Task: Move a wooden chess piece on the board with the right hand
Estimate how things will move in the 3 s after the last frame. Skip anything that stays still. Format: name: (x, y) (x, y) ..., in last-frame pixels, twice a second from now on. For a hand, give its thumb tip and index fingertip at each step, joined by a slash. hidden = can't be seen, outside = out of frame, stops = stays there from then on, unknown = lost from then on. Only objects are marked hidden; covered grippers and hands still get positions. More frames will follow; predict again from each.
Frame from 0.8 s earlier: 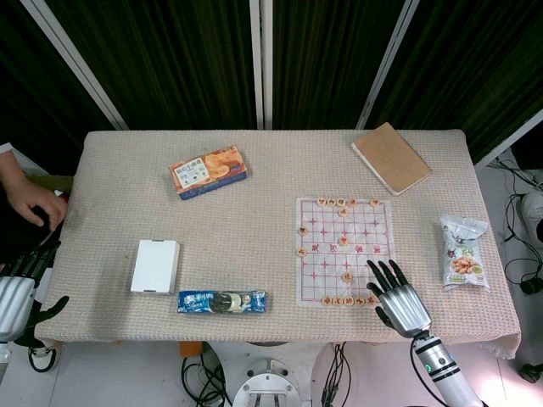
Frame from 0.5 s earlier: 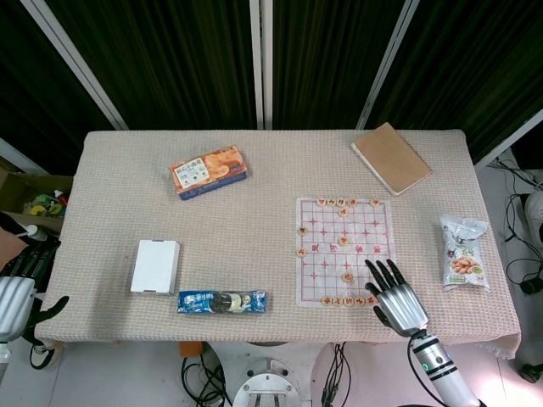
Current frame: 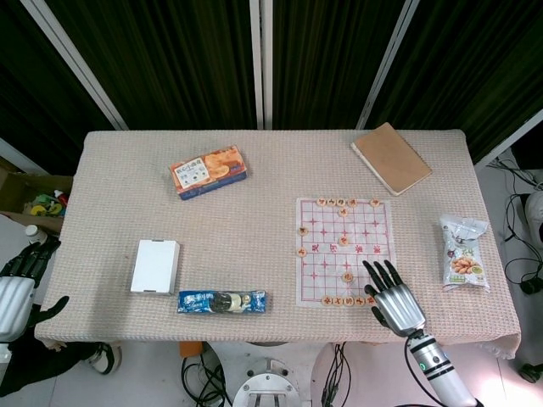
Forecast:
round wooden chess piece: (371, 300) (373, 299) (386, 299) (395, 299) stops
right robot hand: (373, 307)/(367, 290) (375, 305)/(370, 290) (387, 292)/(383, 277) (395, 283)/(392, 267) (397, 282)/(393, 265) (408, 284)/(404, 261) (447, 293)/(447, 250)

